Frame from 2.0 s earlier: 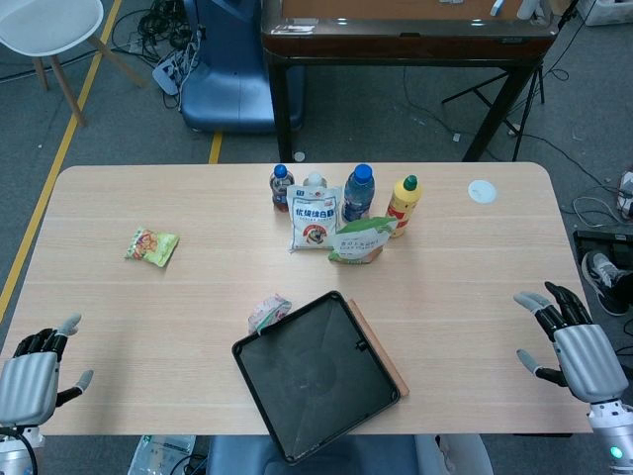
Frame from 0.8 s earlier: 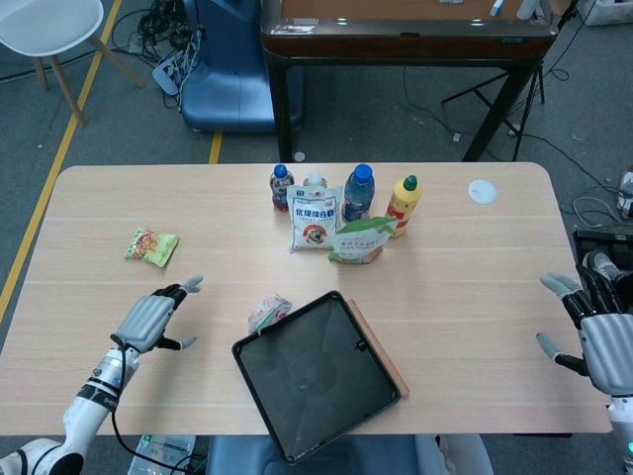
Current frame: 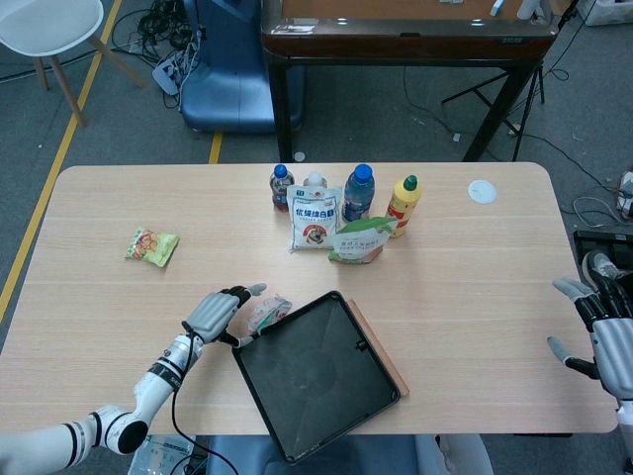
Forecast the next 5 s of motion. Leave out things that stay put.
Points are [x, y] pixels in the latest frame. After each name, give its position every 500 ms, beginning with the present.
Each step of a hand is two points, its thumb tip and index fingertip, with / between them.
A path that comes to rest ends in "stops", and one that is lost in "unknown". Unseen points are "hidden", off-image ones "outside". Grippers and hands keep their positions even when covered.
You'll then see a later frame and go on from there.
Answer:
pink and white bag with green band: [269, 314] [268, 314] [268, 313] [267, 312] [266, 305] [264, 302] [264, 313] [266, 325] [262, 330] [257, 327] [254, 327]
left robot hand: [256, 335]/[265, 286] [266, 332]/[279, 279] [268, 327]/[281, 277] [262, 324]/[275, 280] [261, 318]/[270, 286] [259, 310]/[268, 280] [260, 310]/[271, 279] [263, 320]/[274, 296] [260, 324]/[272, 299] [256, 323]/[267, 298] [254, 324]/[265, 300]

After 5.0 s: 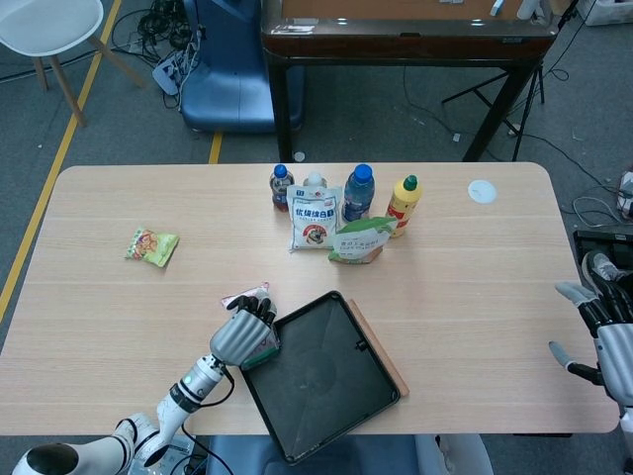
pink and white bag with green band: [254, 327] [257, 320] [257, 320] [256, 322] [250, 317] [252, 320] [259, 325] [257, 321] [260, 321] [258, 321] [255, 314]
left robot hand: [254, 324]/[265, 300] [256, 318]/[266, 292] [256, 318]/[265, 292] [255, 319]/[265, 293] [249, 314]/[259, 289] [249, 316]/[259, 291] [254, 326]/[264, 300] [251, 329]/[262, 301] [250, 332]/[265, 301] [244, 332]/[264, 290] [244, 327]/[259, 274]

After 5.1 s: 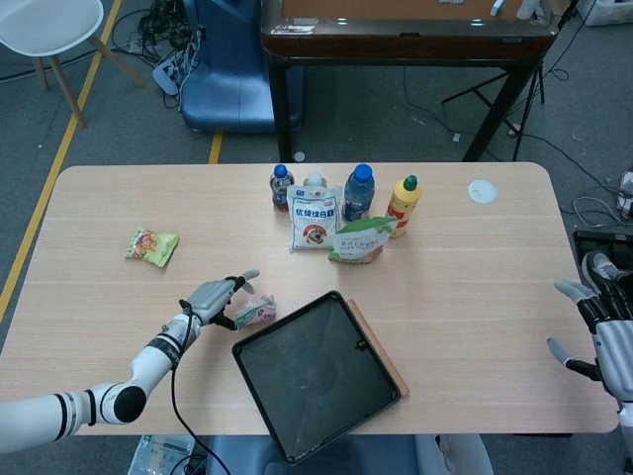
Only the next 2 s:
left robot hand: [244, 327]/[258, 272] [243, 335]/[257, 276] [242, 331]/[257, 274] [212, 312]/[217, 253] [114, 321]/[102, 267]
right robot hand: [549, 339]/[555, 284] [550, 338]/[556, 283] [552, 338]/[559, 283] [545, 338]/[550, 283] [530, 340]/[528, 285]

